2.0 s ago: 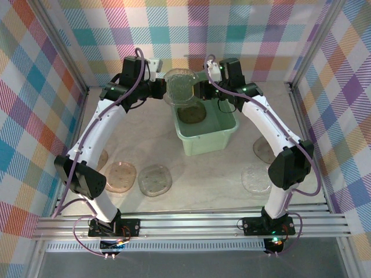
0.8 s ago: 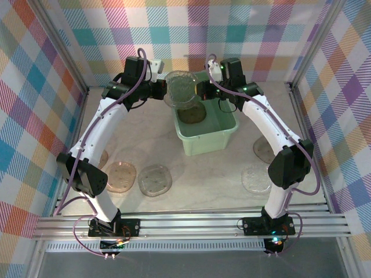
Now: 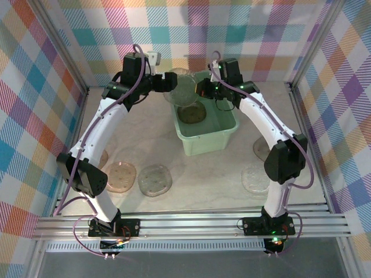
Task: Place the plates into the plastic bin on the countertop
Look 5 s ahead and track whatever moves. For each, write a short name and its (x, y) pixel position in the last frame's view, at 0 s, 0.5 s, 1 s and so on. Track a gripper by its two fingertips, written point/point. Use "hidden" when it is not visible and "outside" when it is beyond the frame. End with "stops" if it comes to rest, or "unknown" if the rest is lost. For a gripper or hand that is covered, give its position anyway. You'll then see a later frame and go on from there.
clear plate: (181, 87) (189, 89) (194, 95) (193, 98) (190, 99) (190, 108) (190, 111) stops
robot's left gripper: (156, 77)/(174, 78) (141, 83)/(158, 81) (142, 86)/(159, 83) (141, 86)/(156, 82) (140, 89)/(155, 84) (140, 91)/(155, 86) (141, 90)/(156, 86) (141, 92)/(156, 87) (140, 91)/(155, 87) (140, 91)/(155, 86) (138, 98)/(153, 93)
robot's right gripper: (197, 89)/(197, 89) (204, 96)/(204, 96) (205, 106)/(205, 106) (203, 110)/(203, 110) (197, 108)/(197, 108) (196, 115)/(196, 115) (197, 116)/(197, 116) (197, 120)/(197, 120) (194, 110)/(199, 124) (196, 111)/(203, 128) (200, 97)/(210, 115)

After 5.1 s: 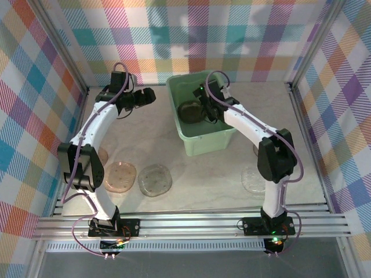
translucent amber plate: (119, 177) (119, 177) (119, 177) (119, 177) (119, 177) (120, 176) (122, 173) (127, 167) stops
robot's left gripper: (137, 102)/(152, 97) (122, 124)/(138, 115) (110, 156)/(127, 145) (102, 172)/(117, 157) (106, 180)/(121, 165) (112, 182)/(127, 167) (116, 179)/(130, 164) (120, 170)/(134, 156) (110, 171)/(126, 156) (115, 182)/(128, 168) (116, 182)/(128, 170)
robot's right gripper: (199, 94)/(210, 110) (191, 86)/(207, 96) (185, 98)/(200, 102) (179, 97)/(194, 100) (178, 100)/(194, 102) (178, 101)/(194, 104) (179, 103)/(195, 106) (178, 103)/(194, 106) (176, 104)/(192, 107) stops

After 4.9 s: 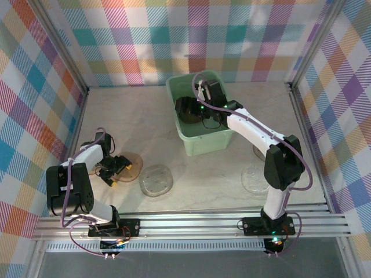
translucent amber plate: (126, 167) (126, 167) (126, 167) (131, 166) (132, 162) (130, 145) (136, 118) (153, 108) (161, 107) (165, 108) (166, 109)
robot's left gripper: (116, 182)/(128, 169) (117, 182)/(125, 173) (117, 181)/(123, 176) (120, 179)/(123, 176) (119, 172)/(120, 171) (115, 155)/(115, 155) (118, 123)/(118, 123) (138, 113)/(138, 113) (146, 110)/(146, 110) stops
robot's right gripper: (177, 106)/(193, 110) (177, 106)/(193, 110) (176, 106)/(192, 110) (176, 107)/(192, 111) (176, 107)/(193, 111) (177, 109)/(193, 112) (172, 102)/(182, 99) (174, 103)/(181, 99) (177, 105)/(182, 102) stops

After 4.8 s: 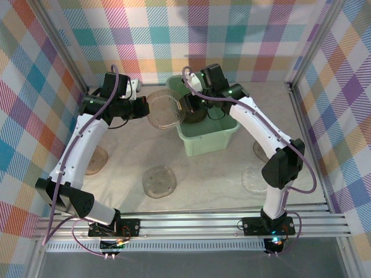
translucent amber plate: (166, 109) (166, 109) (176, 108) (192, 98) (192, 99) (193, 100) (193, 101) (192, 105) (191, 108) stops
robot's left gripper: (148, 110)/(148, 110) (144, 109)/(150, 108) (132, 99)/(150, 94) (133, 104)/(150, 97) (141, 104)/(158, 99) (136, 102)/(152, 97) (135, 99)/(151, 95) (134, 97)/(150, 92) stops
robot's right gripper: (180, 104)/(181, 103) (181, 103)/(181, 103) (191, 105)/(191, 105) (207, 105)/(207, 105) (213, 110)/(213, 110) (205, 109)/(205, 109) (202, 110)/(202, 110) (201, 113)/(201, 113) (199, 119)/(199, 119) (197, 116)/(198, 120) (194, 109)/(201, 126)

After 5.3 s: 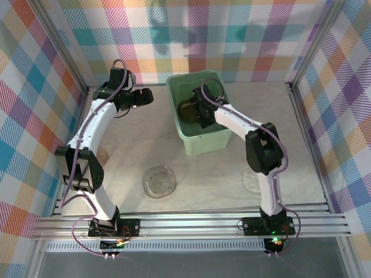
robot's left gripper: (132, 103)/(149, 98) (129, 130)/(145, 123) (127, 161)/(142, 153) (129, 173)/(144, 166) (134, 176)/(149, 171) (138, 181)/(152, 177) (142, 183)/(154, 180) (144, 184)/(154, 182) (145, 185)/(151, 184) (147, 184)/(149, 184) (148, 178)/(148, 178)
robot's right gripper: (195, 103)/(203, 120) (196, 95)/(210, 109) (188, 99)/(206, 103) (187, 109)/(205, 111) (187, 111)/(205, 114) (187, 112)/(204, 114) (188, 116)/(206, 118) stops

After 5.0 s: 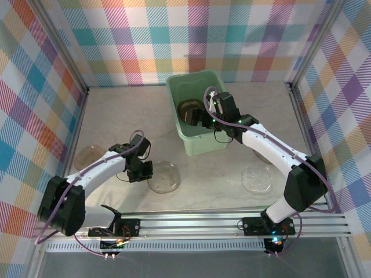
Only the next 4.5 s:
translucent gray plate: (163, 177) (158, 159) (155, 126) (163, 122) (170, 118) (177, 106) (183, 95) (190, 92) (193, 102) (192, 106)
robot's left gripper: (148, 178)/(148, 178) (143, 160)/(143, 160) (138, 127)/(138, 127) (149, 121)/(149, 121) (152, 118)/(152, 118) (155, 112)/(157, 112) (131, 90)/(150, 86) (124, 99)/(139, 91) (127, 102)/(139, 93) (126, 103)/(138, 94)
robot's right gripper: (188, 117)/(206, 119) (187, 115)/(205, 117) (183, 113)/(193, 109) (182, 115)/(189, 111) (185, 115)/(188, 113) (189, 111)/(189, 111) (190, 99)/(190, 99) (204, 100)/(204, 100) (203, 110)/(203, 110) (200, 112)/(200, 112)

